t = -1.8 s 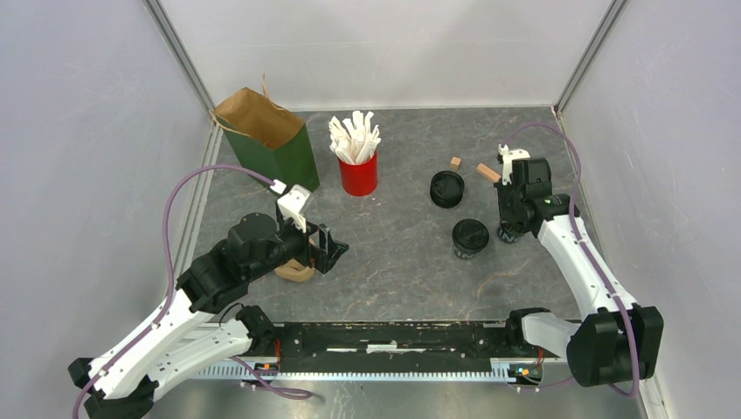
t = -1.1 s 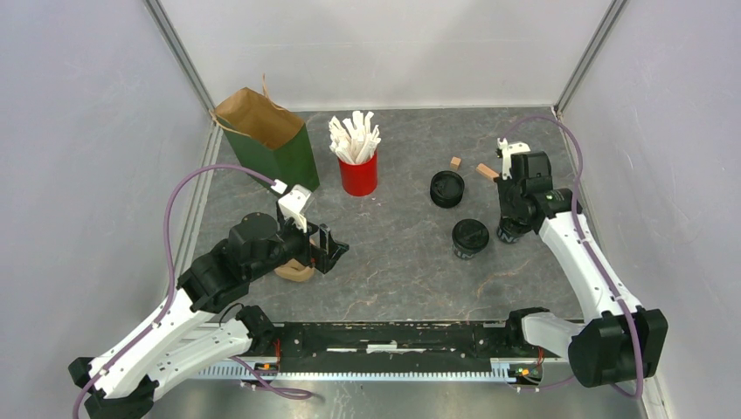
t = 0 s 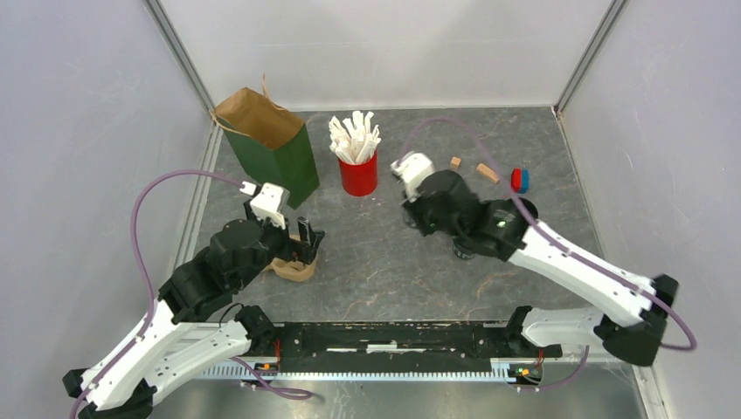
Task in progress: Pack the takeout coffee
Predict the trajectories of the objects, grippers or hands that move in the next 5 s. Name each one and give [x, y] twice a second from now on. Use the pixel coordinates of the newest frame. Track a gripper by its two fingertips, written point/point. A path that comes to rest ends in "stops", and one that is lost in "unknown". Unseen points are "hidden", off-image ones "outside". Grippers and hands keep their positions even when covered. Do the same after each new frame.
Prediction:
black coffee cup: [416, 213] hidden hidden hidden hidden [393, 253] stops
robot's left gripper: [289, 220]/[322, 230] [264, 216]/[299, 222] [260, 218]/[295, 223] [271, 219]/[305, 226] [291, 226]/[322, 238] stops
robot's right gripper: [412, 210]/[412, 210] [387, 249]/[387, 249] [382, 259]/[384, 256] [391, 236]/[398, 229] [428, 196]/[434, 192] [430, 188]/[436, 185] stops

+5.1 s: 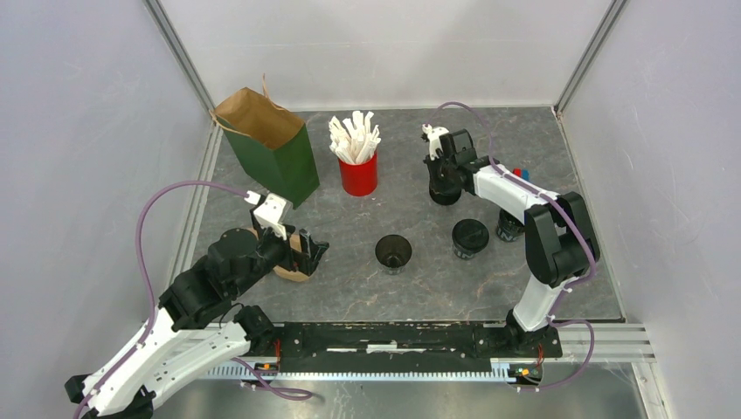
black cup lid: [447, 186] [447, 186] [447, 186] [447, 186] [446, 184] [443, 181] [422, 193] [380, 223] [368, 225] stops
robot's left gripper: [297, 228]/[327, 242] [297, 228]/[327, 242] [297, 228]/[327, 242] [297, 228]/[327, 242] [297, 228]/[327, 242] [296, 227]/[327, 241] [310, 223]/[339, 240] [342, 221]/[361, 251] [354, 215]/[372, 247] [359, 211]/[376, 245] [362, 211]/[378, 243]
robot's right gripper: [433, 185]/[433, 184] [434, 183]/[434, 183] [434, 182]/[434, 182] [433, 183]/[433, 183] [437, 182]/[437, 182] [436, 173]/[436, 173] [417, 195]/[417, 195] [380, 228]/[380, 228] [372, 225]/[372, 225] stops

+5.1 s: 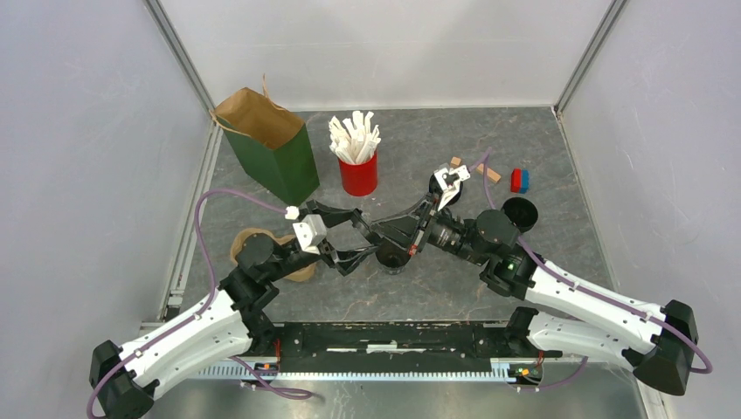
black cup lid: [364, 227] [364, 229] [369, 227] [390, 242] [394, 247] stops
robot's left gripper: [362, 212]/[378, 243] [357, 216]/[374, 245] [354, 223]/[376, 243] [376, 233]/[400, 253] [378, 238]/[402, 258] stops
robot's right gripper: [371, 223]/[371, 223] [385, 216]/[393, 210] [411, 214]/[439, 203] [445, 212]/[477, 202] [454, 214]/[487, 204] [456, 214]/[490, 204] [457, 213]/[491, 204] [457, 214]/[491, 204] [447, 222]/[480, 213] [440, 228]/[471, 220] [438, 225]/[466, 220]

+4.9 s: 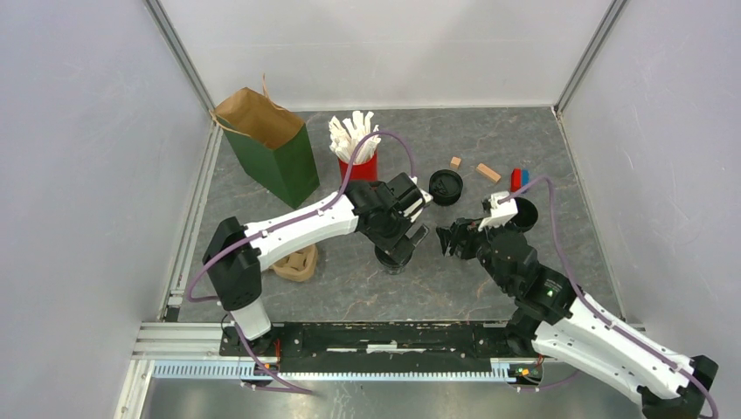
robot's left gripper: [378, 241]/[402, 261] [377, 243]/[401, 263] [379, 243]/[403, 263] [379, 242]/[404, 262] [381, 241]/[405, 261] [380, 241]/[404, 262] [379, 241]/[403, 262] [375, 234]/[400, 255] [360, 231]/[385, 245] [361, 235]/[382, 246] [364, 240]/[383, 250]
robot's right gripper: [438, 227]/[466, 221] [423, 238]/[444, 232] [414, 244]/[428, 238] [408, 249]/[421, 243] [404, 249]/[418, 243] [402, 251]/[415, 246] [401, 252]/[414, 247] [402, 248]/[416, 242] [405, 250]/[416, 245] [403, 247]/[411, 244] [404, 244]/[411, 241]

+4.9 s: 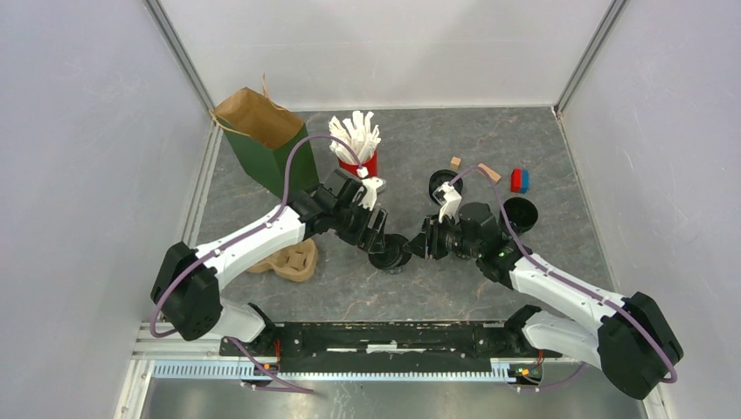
black cup lid: [387, 251] [362, 260] [338, 269] [339, 272] [340, 276] [340, 281] [340, 282] [340, 281] [345, 268] [363, 237] [392, 237]
robot's left gripper: [363, 239]/[383, 249] [365, 241]/[384, 251] [347, 240]/[366, 248] [348, 273]/[362, 280] [353, 279]/[354, 280] [349, 276]/[353, 278] [349, 279]/[359, 285] [352, 286]/[354, 287] [357, 276]/[357, 276] [366, 239]/[366, 239] [391, 243]/[391, 243]
robot's right gripper: [404, 246]/[411, 243] [405, 242]/[413, 238] [405, 241]/[413, 236] [409, 235]/[417, 230] [411, 233]/[419, 228] [411, 233]/[420, 227] [411, 233]/[420, 227] [411, 232]/[420, 227] [407, 232]/[425, 219] [396, 255]/[410, 222] [398, 264]/[410, 223]

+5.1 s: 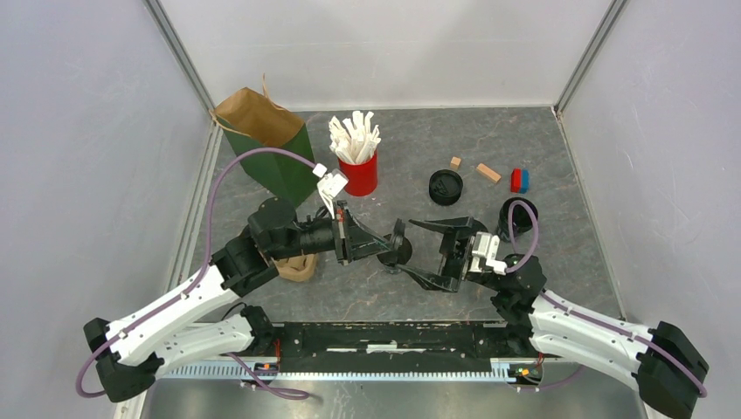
black cup lid: [398, 238] [401, 240] [400, 236] [399, 232] [395, 228] [379, 243] [355, 270] [355, 269] [355, 269] [355, 259] [353, 243]
robot's left gripper: [393, 245]/[393, 245] [397, 248]/[397, 248] [396, 246]/[396, 246] [397, 241]/[397, 241] [397, 241]/[397, 241] [396, 241]/[396, 241] [364, 240]/[373, 243] [335, 265]/[345, 267] [332, 270]/[340, 271] [340, 269]/[340, 269] [337, 237]/[337, 237]
robot's right gripper: [396, 263]/[409, 222] [392, 262]/[405, 222] [392, 262]/[405, 221] [390, 256]/[405, 220] [393, 253]/[405, 222] [396, 249]/[407, 222] [394, 247]/[409, 222] [403, 241]/[419, 217] [404, 242]/[421, 217] [403, 244]/[422, 217] [400, 250]/[419, 217]

